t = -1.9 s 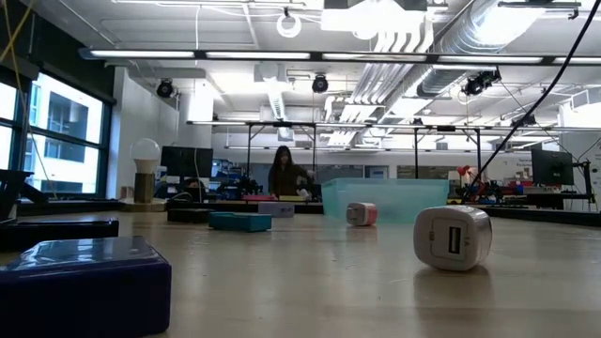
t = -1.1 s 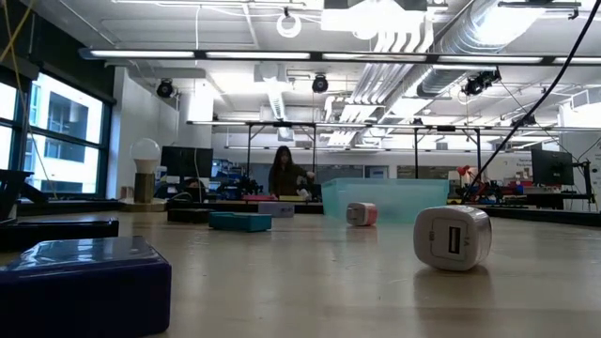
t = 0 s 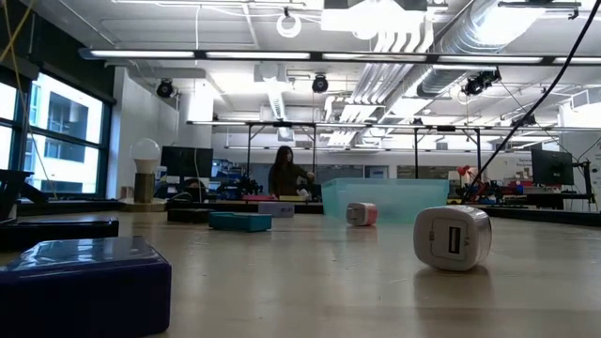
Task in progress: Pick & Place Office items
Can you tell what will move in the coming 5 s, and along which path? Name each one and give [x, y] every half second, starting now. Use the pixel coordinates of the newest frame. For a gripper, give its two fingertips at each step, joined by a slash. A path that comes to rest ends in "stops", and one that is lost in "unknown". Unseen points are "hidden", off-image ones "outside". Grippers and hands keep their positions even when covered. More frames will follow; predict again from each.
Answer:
small dark block: hidden hidden [339, 34] [354, 118] [380, 172] [399, 200] [406, 211] stops
robot's right gripper: outside outside [335, 28]/[342, 33] [338, 123]/[346, 122] [375, 174]/[383, 173] [398, 191]/[407, 191] [404, 205]/[413, 206] [395, 202]/[409, 204] [388, 173]/[399, 178] [393, 81]/[397, 97] [447, 6]/[442, 31]

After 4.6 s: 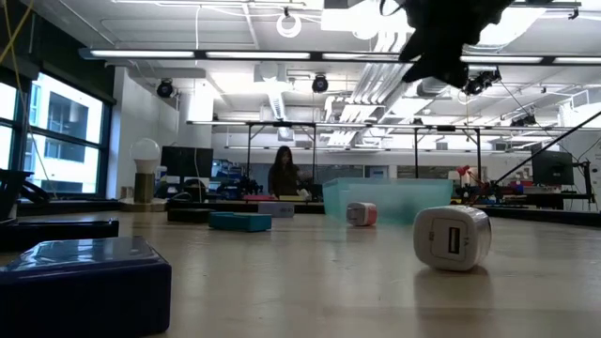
flat teal box: [240, 222] [240, 222] [240, 222] [240, 222] [240, 222] [240, 222] [240, 222] [241, 222] [242, 213] [242, 204] [184, 171]
robot's left gripper: outside outside outside [218, 168]/[203, 178] [239, 176]/[233, 187] [235, 197]/[214, 206] [239, 211]/[226, 219] [238, 228]/[223, 236] [233, 236]/[225, 241] [232, 223]/[225, 227] [175, 181]/[162, 179]
robot's right gripper: [400, 66]/[403, 82] [456, 7]/[449, 30] [475, 47]/[468, 71] [478, 55]/[468, 83] stops

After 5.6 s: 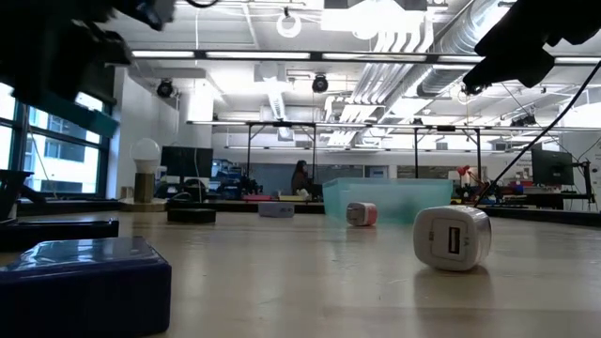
flat teal box: [71, 110] [3, 75] hidden hidden hidden hidden hidden hidden hidden hidden hidden
robot's left gripper: [62, 114]/[34, 104] outside outside outside outside outside outside outside outside outside [36, 117]/[48, 77]
robot's right gripper: [475, 57]/[465, 83] [475, 57]/[465, 84] [474, 60]/[464, 86] [457, 77]/[446, 99] [458, 51]/[442, 81] stops

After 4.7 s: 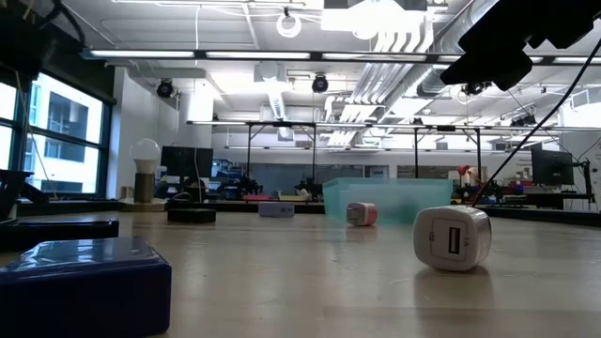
white USB charger: [453, 238] [453, 238] [453, 238] [453, 238] [453, 238] [453, 238] [453, 238] [453, 238] [453, 238] [443, 236] [438, 233]
robot's left gripper: outside [91, 102]/[95, 54] [158, 79]/[148, 12] [191, 92]/[180, 22] [237, 96]/[230, 29] [344, 86]/[358, 46] [391, 160]/[434, 145] [431, 196]/[495, 196] [420, 233]/[481, 242] [417, 254]/[478, 260] [416, 265]/[440, 271]
robot's right gripper: [459, 51]/[442, 81] [459, 52]/[442, 81] [468, 50]/[448, 81] [502, 41]/[468, 81] [502, 41]/[468, 80] [503, 43]/[468, 82] [506, 46]/[471, 84] [507, 53]/[472, 89] [502, 38]/[468, 80] [534, 59]/[491, 100] [541, 76]/[495, 113]

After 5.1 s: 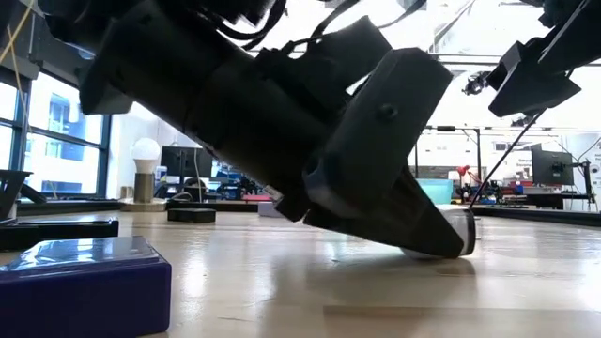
white USB charger: [438, 232] [421, 76] [423, 44] [423, 42] [425, 39] [433, 26] [437, 32] [442, 45] [447, 57] [439, 102] [420, 93]
robot's left gripper: [413, 261]/[437, 269] [410, 101]/[433, 89] [413, 69]/[438, 49] [415, 68]/[440, 46] [419, 65]/[444, 41] [429, 49]/[456, 22] [428, 52]/[455, 25] [429, 53]/[456, 25] [425, 57]/[463, 19] [425, 49]/[465, 5] [415, 70]/[454, 22]
robot's right gripper: [540, 75]/[494, 113] [540, 72]/[494, 111] [494, 3]/[452, 47] outside/[419, 33] [459, 15]/[415, 57] [460, 14]/[416, 57] [461, 20]/[432, 46] [462, 23]/[434, 48] [472, 43]/[443, 66] [455, 99]/[439, 112] [432, 87]/[431, 95]

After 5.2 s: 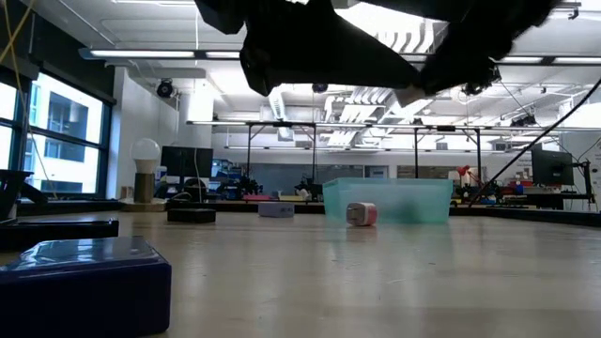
white USB charger: [413, 89] [388, 124] [379, 176] [380, 197] [381, 207] stops
flat black box: [192, 215] [192, 215] [192, 215] [192, 215] [192, 215] [192, 215] [192, 215] [192, 215] [192, 215] [198, 215] [205, 215]
robot's left gripper: [412, 76]/[463, 10] [393, 95]/[446, 26] [367, 135]/[411, 90] [361, 144]/[402, 107] [354, 151]/[391, 119] [351, 161]/[384, 144] [323, 131]/[328, 120] [240, 77]/[221, 63] [211, 144]/[188, 139] [201, 178]/[186, 173] [197, 203]/[183, 204]
robot's right gripper: [415, 88]/[417, 95] [387, 121]/[392, 125] [377, 175]/[384, 177] [372, 196]/[379, 198] [366, 194]/[381, 198] [365, 135]/[376, 144] [417, 108]/[423, 118] [448, 73]/[450, 84] [493, 64]/[483, 83] [497, 86]/[487, 102] [482, 85]/[475, 100]

